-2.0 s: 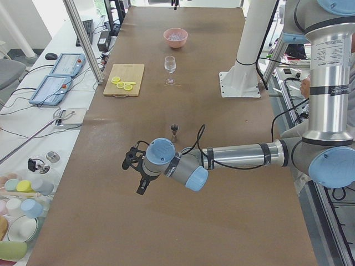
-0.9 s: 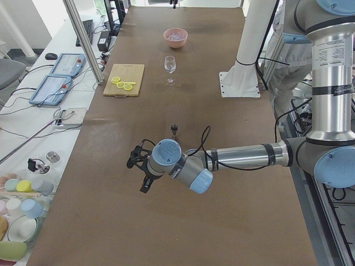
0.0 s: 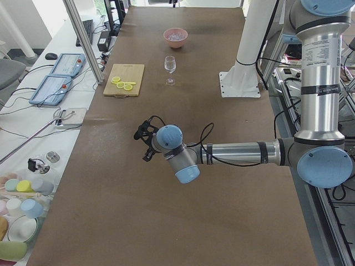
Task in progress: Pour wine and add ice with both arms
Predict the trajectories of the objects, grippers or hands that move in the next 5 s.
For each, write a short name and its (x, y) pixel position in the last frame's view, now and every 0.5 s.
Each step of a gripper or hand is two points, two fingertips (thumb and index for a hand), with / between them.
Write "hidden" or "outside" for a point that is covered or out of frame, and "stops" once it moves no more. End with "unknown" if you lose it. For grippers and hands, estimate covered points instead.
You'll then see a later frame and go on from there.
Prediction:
steel jigger: hidden hidden hidden hidden (174, 133) (174, 133) (174, 133) (174, 133) (174, 133) (174, 133) (173, 126)
robot's left gripper: (147, 155)/(158, 140) (149, 149)/(162, 137) (155, 145)/(168, 134) (163, 144)/(176, 135) (166, 143)/(179, 135) (165, 140)/(178, 133) (165, 139)/(177, 131) (168, 139)/(180, 132) (170, 135)/(179, 130) (172, 134)/(177, 130) (173, 130)/(176, 128)

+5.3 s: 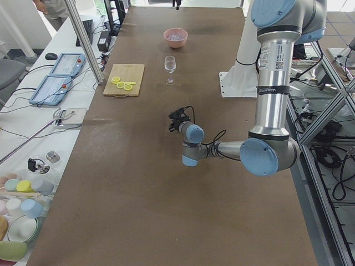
steel jigger: (172, 121) (165, 105) (159, 90) (155, 78) (157, 68) (159, 63) (159, 59) (157, 59) (156, 58) stops
hand on the left: (47, 11)/(46, 14) (52, 24)/(53, 28) (55, 34)/(56, 38) (57, 38)/(57, 42) (57, 41)/(57, 45) (54, 48)/(53, 54) (52, 52)/(51, 59) (54, 52)/(52, 58) (55, 52)/(54, 58) stops
robot's left gripper: (173, 123)/(176, 121) (167, 109)/(169, 107) (156, 91)/(159, 90) (154, 79)/(156, 78) (156, 70)/(159, 70) (157, 63)/(160, 64) (157, 59)/(159, 60) (155, 56)/(158, 58) stops

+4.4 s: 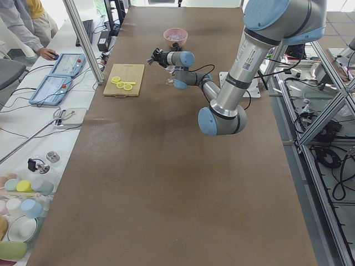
steel jigger: (154, 58) (154, 57) (155, 56) (154, 56) (150, 66) (146, 76) (144, 91) (144, 115) (144, 138) (145, 142) (146, 145)
hand on the left: (55, 53)/(56, 57) (55, 53)/(56, 57) (55, 53)/(56, 57) (57, 51)/(57, 55) (64, 41)/(66, 45) (71, 31)/(75, 34) (73, 28)/(77, 31) (64, 41)/(65, 46) (55, 53)/(53, 59) stops
robot's left gripper: (152, 57)/(154, 60) (155, 57)/(156, 59) (154, 54)/(155, 57) (152, 53)/(153, 56) (155, 51)/(155, 55) (148, 62)/(150, 64) (137, 90)/(139, 90) (137, 126)/(139, 124) (142, 143)/(144, 140) (143, 148)/(145, 145) (143, 151)/(147, 144)
robot's right gripper: (179, 9)/(179, 6) (179, 8)/(179, 6) (179, 8)/(179, 5) (179, 8)/(179, 5) (180, 8)/(179, 5) (179, 8)/(179, 5) (179, 11)/(178, 8) (176, 18)/(174, 14) (173, 25)/(170, 20) stops

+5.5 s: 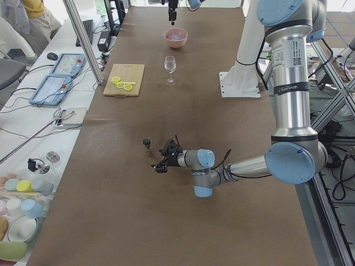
clear ice cube: (179, 38) (179, 38) (179, 38) (179, 38) (179, 38) (179, 38) (179, 38) (177, 36) (176, 34) (173, 37) (170, 43)
hand on the left: outside outside outside outside (38, 28)/(39, 32) (46, 23)/(47, 26) (54, 17)/(56, 21) outside outside outside outside
robot's left gripper: (151, 164)/(158, 151) (153, 170)/(160, 155) (131, 172)/(136, 156) (117, 165)/(119, 149) (117, 160)/(120, 144) (119, 160)/(122, 144) stops
robot's right gripper: (173, 27)/(170, 23) (172, 27)/(169, 23) (170, 31)/(168, 27) (173, 36)/(172, 31) (178, 38)/(176, 34) (179, 41)/(177, 37) (179, 40)/(177, 36) (178, 40)/(176, 37) (177, 39)/(176, 37) (172, 36)/(172, 35) (171, 46)/(171, 45)

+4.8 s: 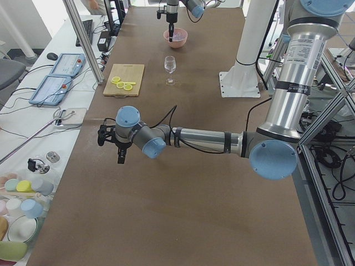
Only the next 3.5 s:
clear ice cube: (170, 42) (170, 46) (169, 51) (169, 59) (170, 68) stops
robot's left gripper: (121, 161)/(123, 144) (120, 161)/(123, 144) (120, 160)/(122, 143) (121, 161)/(123, 144) (121, 161)/(123, 144) (121, 161)/(123, 145) (127, 154)/(127, 137) (135, 158)/(139, 142)
robot's right gripper: (170, 43)/(170, 42) (170, 51)/(170, 50) (169, 54)/(169, 52) (169, 56)/(170, 52) (167, 47)/(168, 42) (164, 30)/(163, 25) (161, 15)/(159, 10) (162, 7)/(159, 2)

